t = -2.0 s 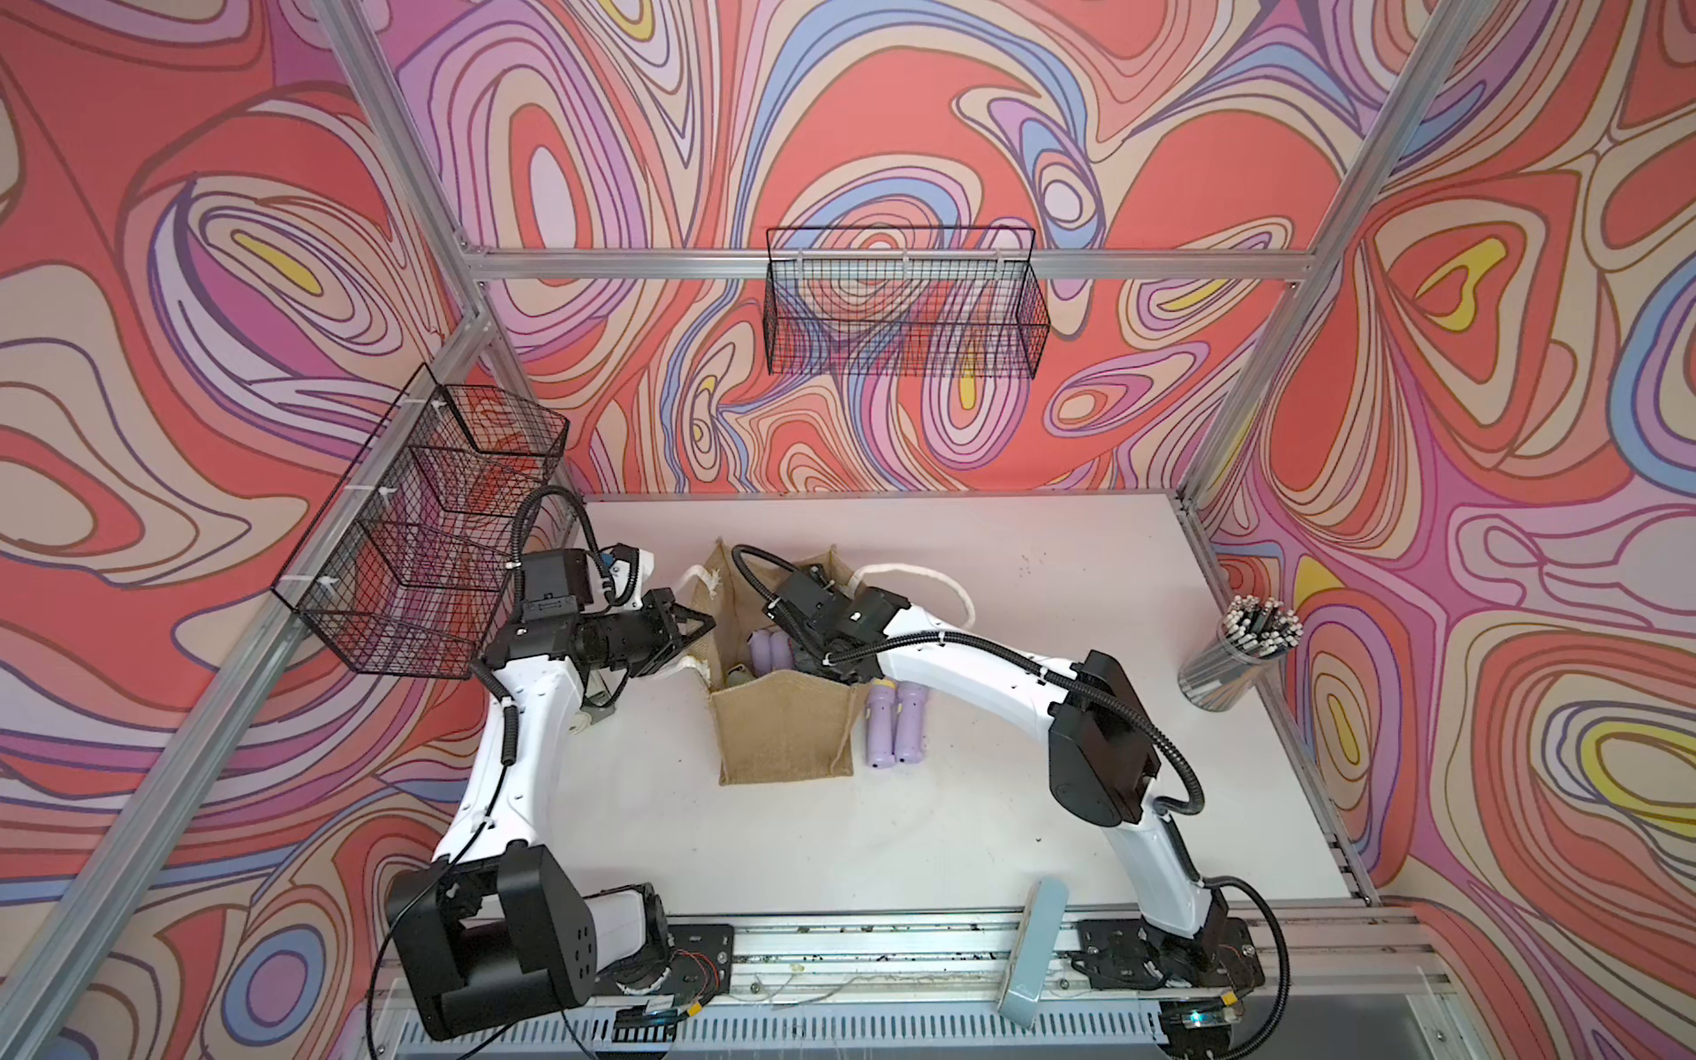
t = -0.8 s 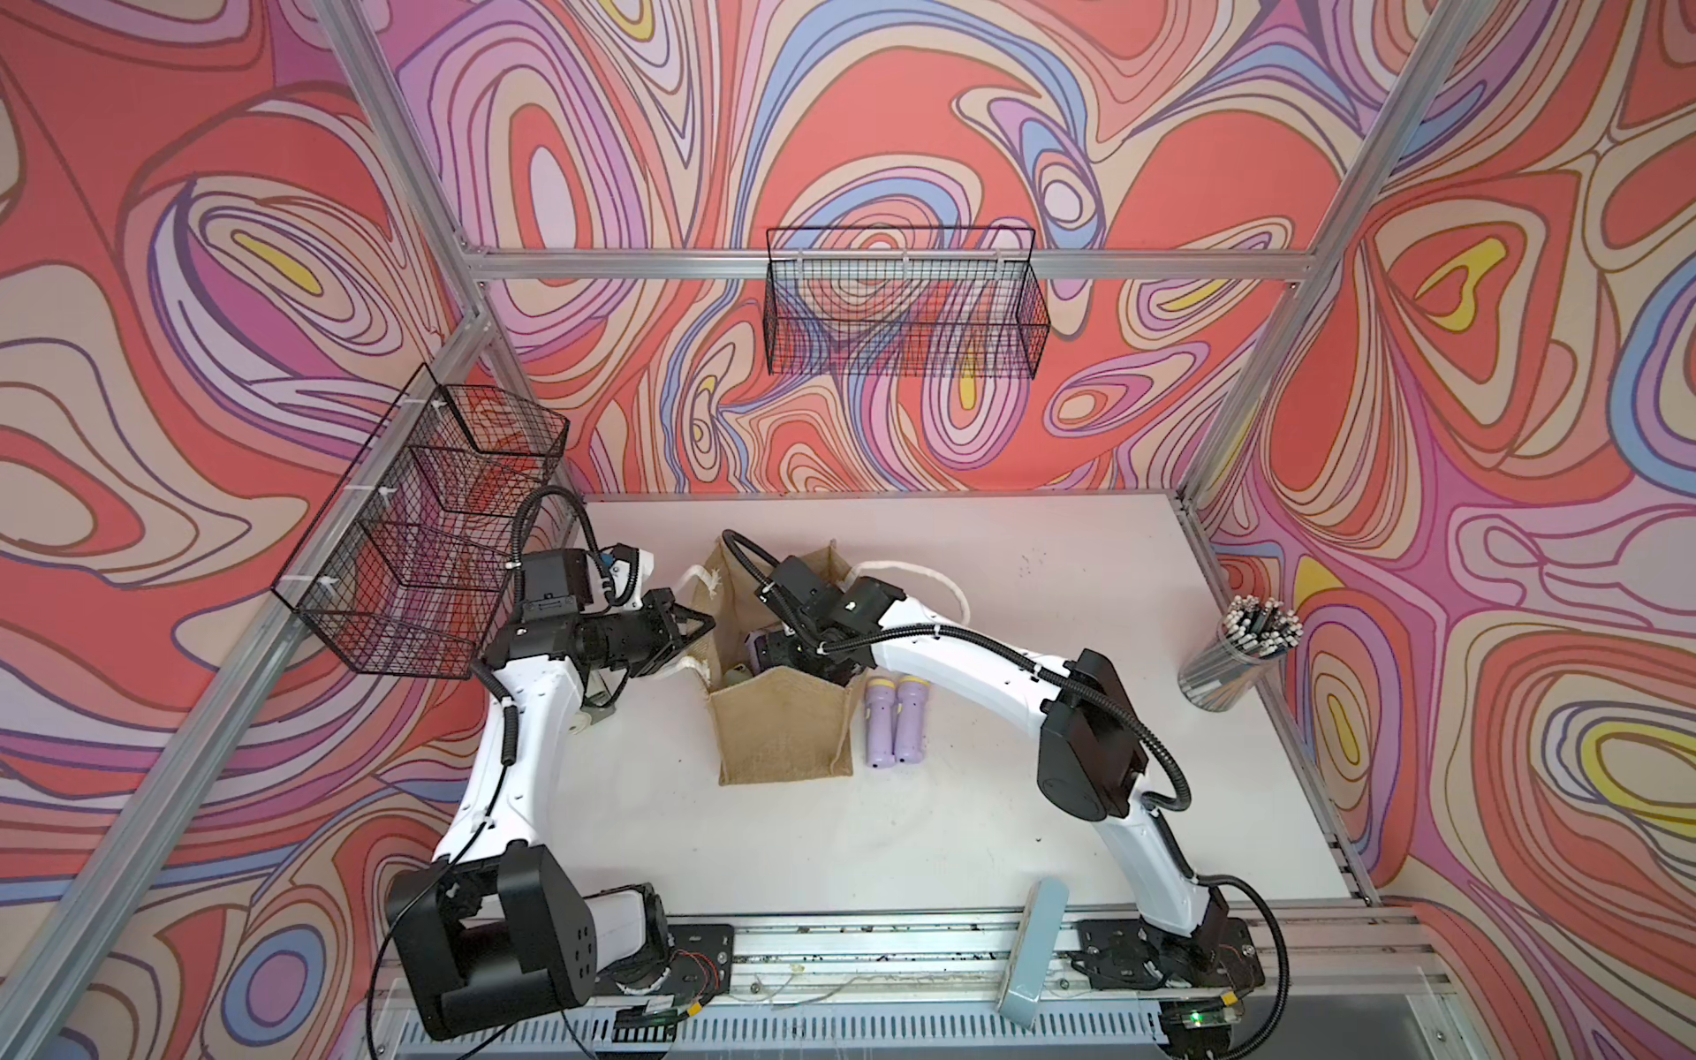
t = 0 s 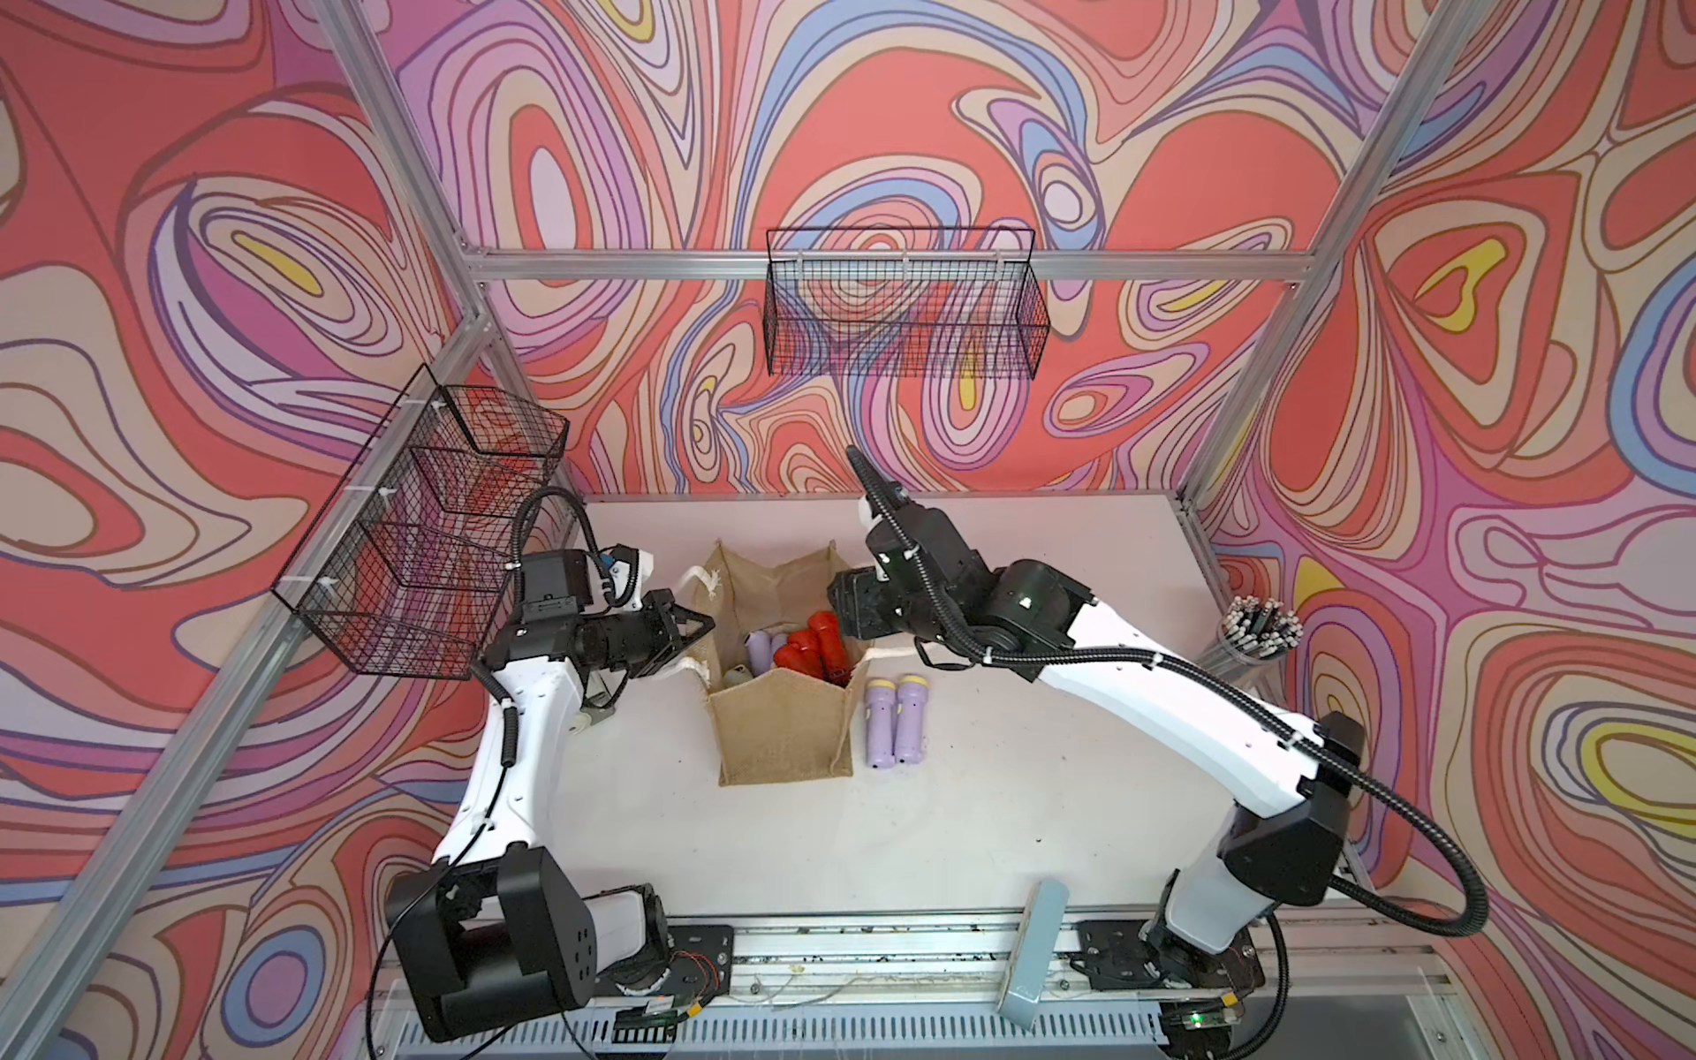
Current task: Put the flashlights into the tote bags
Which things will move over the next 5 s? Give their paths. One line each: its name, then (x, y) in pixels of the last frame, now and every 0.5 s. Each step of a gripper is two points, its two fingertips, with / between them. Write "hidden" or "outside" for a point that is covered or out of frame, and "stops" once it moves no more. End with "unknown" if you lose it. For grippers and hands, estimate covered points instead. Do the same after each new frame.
purple flashlight: (912, 721) (912, 721) hidden hidden hidden hidden hidden hidden hidden (821, 533) (757, 595)
right gripper: (832, 591)/(848, 620) (908, 665)/(920, 692) (918, 714)/(940, 728) (896, 726)/(926, 727) (892, 728)/(915, 728) (908, 733)/(929, 733) (977, 726)/(998, 726) (1019, 649)/(1040, 645) (929, 587)/(951, 582) (810, 569)/(837, 564) (749, 624)/(775, 616)

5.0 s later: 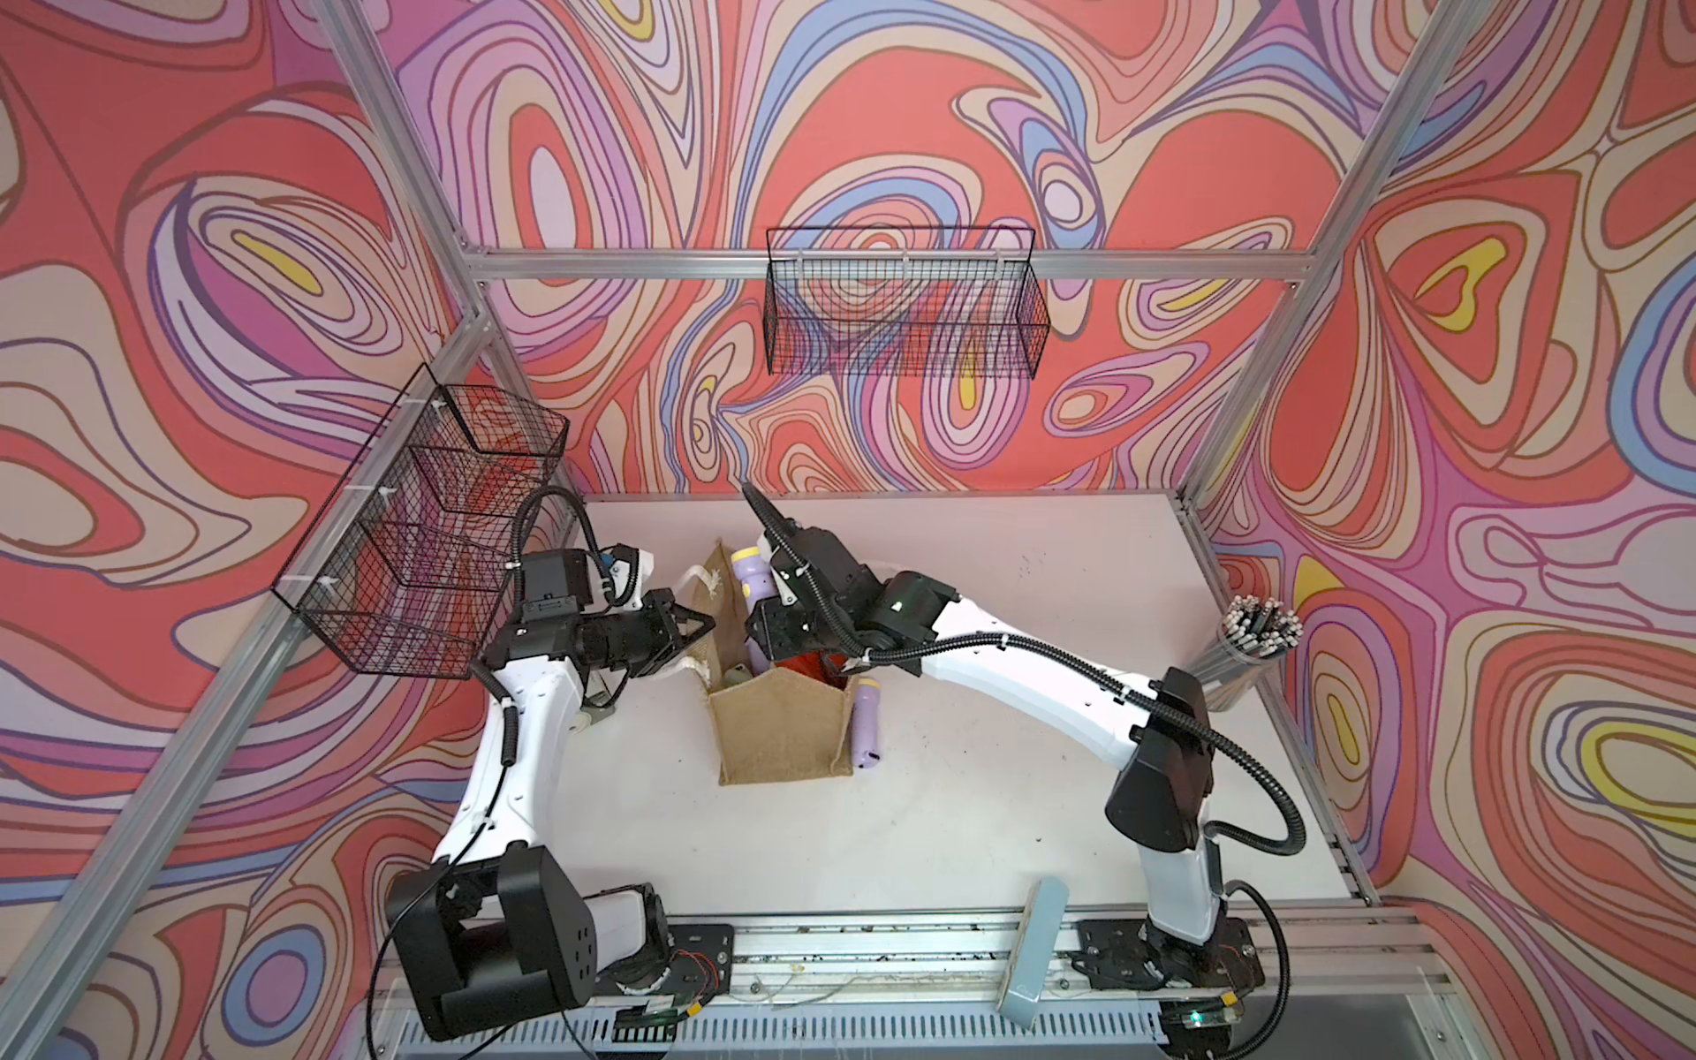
purple flashlight: (758, 594) (744, 619) (742, 638) (746, 647) stops
right gripper: (750, 623)/(776, 615) (736, 645)/(763, 637) (734, 659)/(761, 651) (738, 665)/(766, 657) (742, 665)/(772, 657) (753, 660)/(783, 657) (784, 639)/(808, 654) (816, 623)/(835, 655) (860, 667)/(883, 696) (895, 729)/(921, 744) (888, 755)/(917, 758)

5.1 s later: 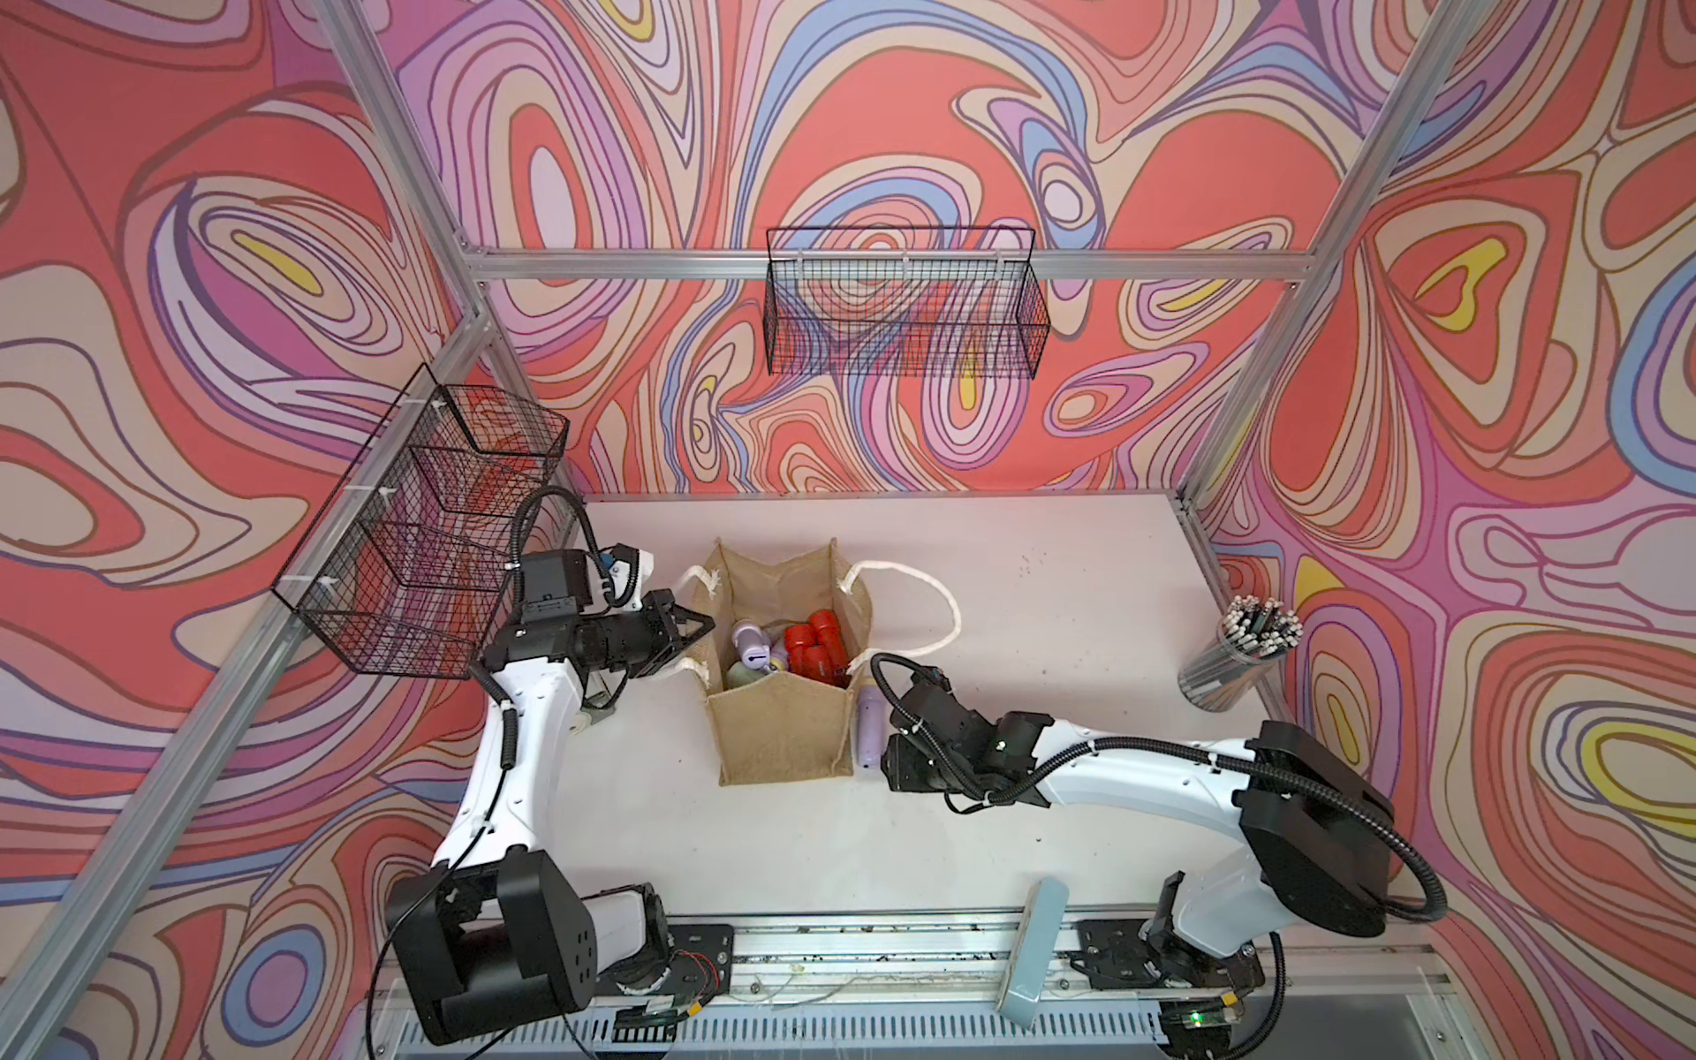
purple flashlight: (872, 723) (866, 723) hidden hidden hidden hidden hidden hidden hidden (905, 541) (815, 545)
right gripper: (882, 758)/(912, 758) (860, 749)/(889, 749) (850, 742)/(878, 742) (848, 742)/(873, 742) (846, 742)/(868, 742) (861, 748)/(882, 748) (914, 754)/(935, 754) (994, 724)/(1015, 724) (982, 650)/(1006, 645) (886, 582)/(915, 576) (802, 583)/(830, 574)

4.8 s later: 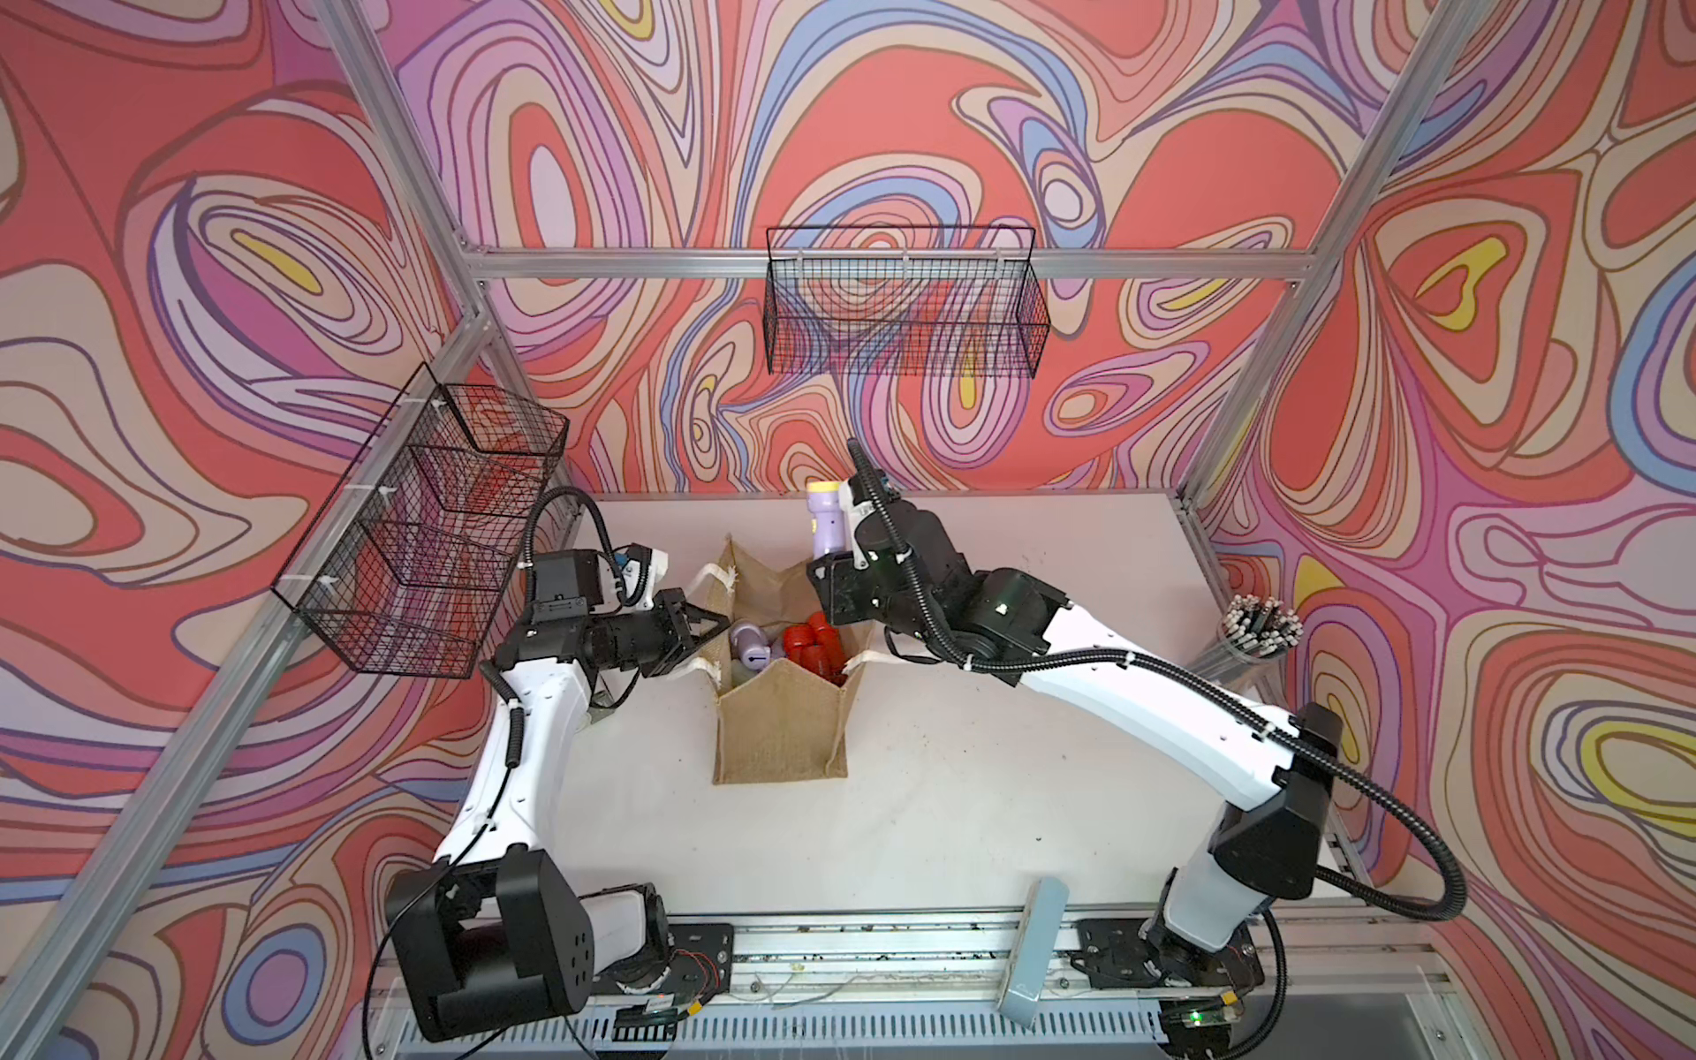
burlap tote bag: (784, 668) (784, 668) (784, 668) (786, 670) (787, 670) (787, 670) (787, 670) (789, 672) (799, 677) (803, 678) (828, 669)
purple flashlight: (753, 647) (753, 647) (753, 647) (753, 648) (754, 649) (755, 649) (755, 649) (755, 651) (765, 658) (768, 660) (791, 652)
purple flashlight: (830, 530) (786, 574) (766, 602) (770, 624) (784, 638) (790, 645) (788, 647) (787, 649) (800, 659) (806, 662) (822, 651)
red flashlights: (814, 647) (814, 647) (815, 650) (818, 655) hidden hidden hidden hidden (840, 657) (840, 657) (855, 644)
left gripper: (729, 620)/(726, 628) (729, 620)/(726, 628) (729, 620)/(726, 628) (731, 620)/(728, 628) (731, 620)/(729, 628) (731, 620)/(729, 628) (731, 620)/(729, 628) (731, 620)/(729, 628) (733, 624)/(731, 632) (738, 627)/(736, 635) (782, 619)/(779, 627)
right gripper: (814, 570)/(843, 562) (778, 609)/(805, 600) (762, 637)/(789, 626) (768, 655)/(794, 644) (778, 663)/(805, 653) (782, 667)/(808, 656) (782, 668)/(810, 657) (780, 664)/(811, 653) (824, 614)/(844, 633) (868, 608)/(878, 630) (910, 603)/(914, 615)

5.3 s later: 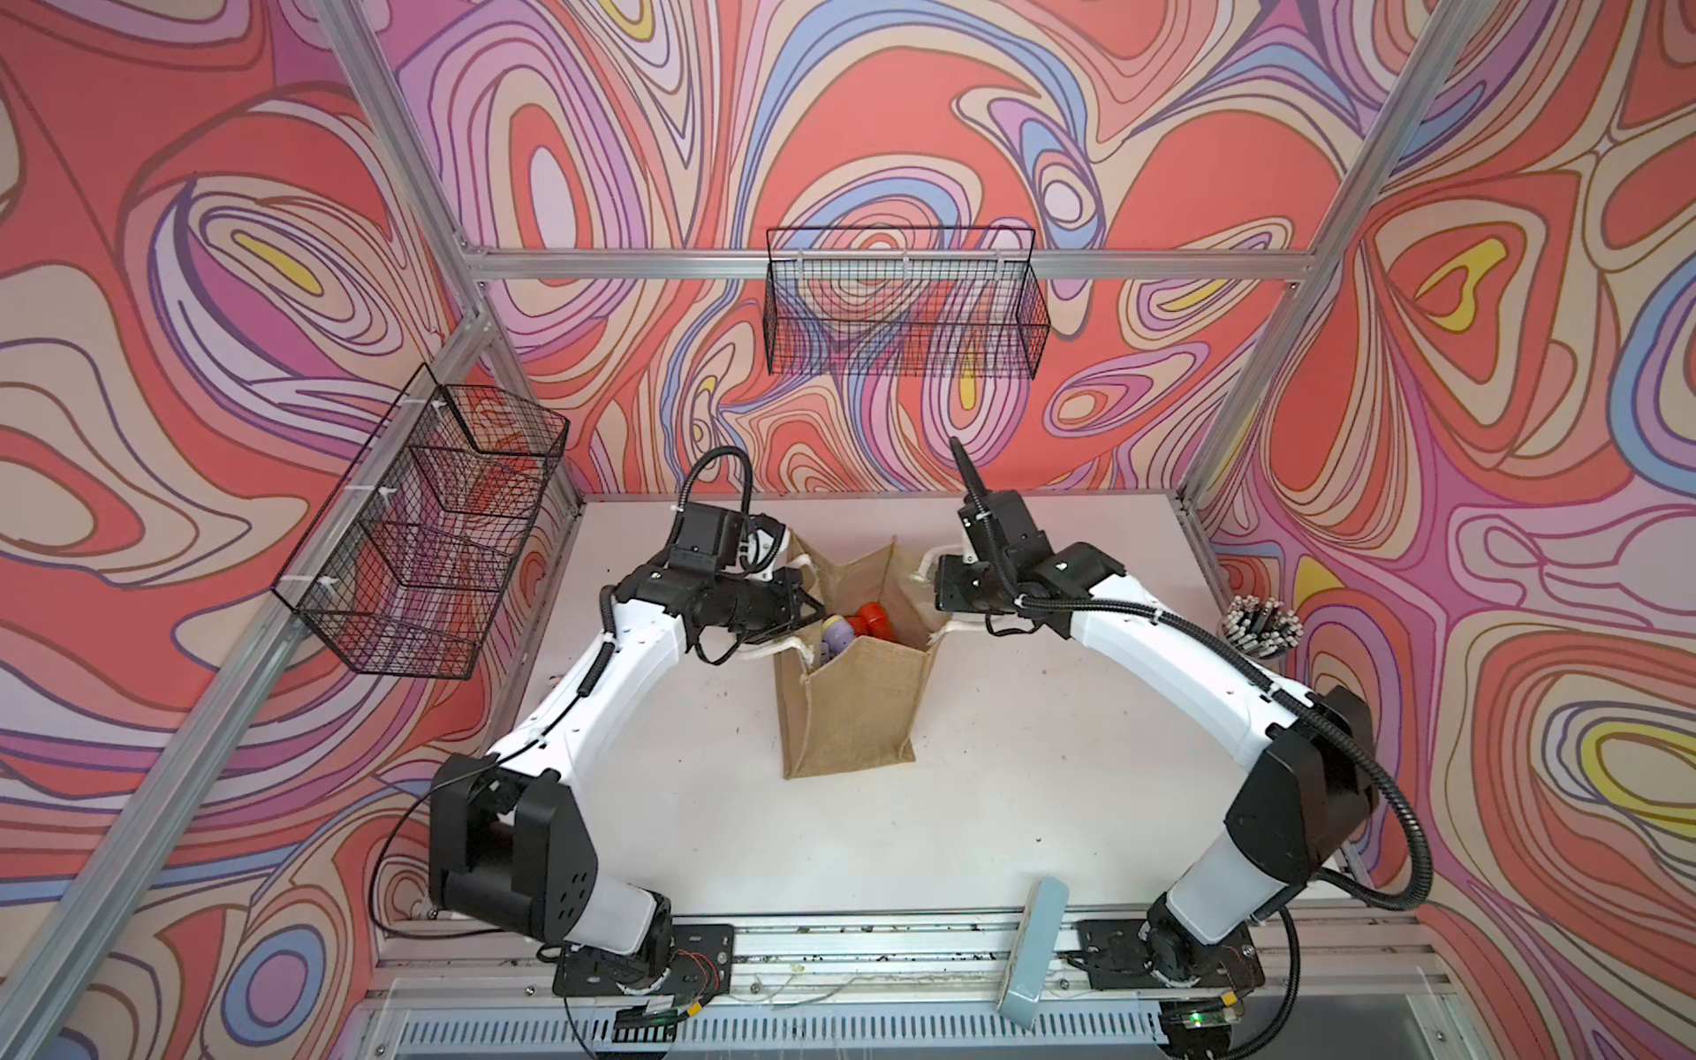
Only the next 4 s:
burlap tote bag: (856, 657) (893, 633) stops
purple flashlight: (816, 644) (856, 620) stops
purple flashlight: (840, 639) (888, 615) stops
red flashlights: (872, 628) (920, 609) stops
left gripper: (827, 609)/(824, 617) (799, 556)/(798, 573) (714, 593)/(716, 617) (704, 642)/(707, 670) (712, 643)/(716, 679) stops
right gripper: (936, 583)/(938, 594) (979, 535)/(985, 555) (1054, 557)/(1062, 582) (1091, 610)/(1094, 637) (1070, 617)/(1069, 652) (1061, 619)/(1058, 660) stops

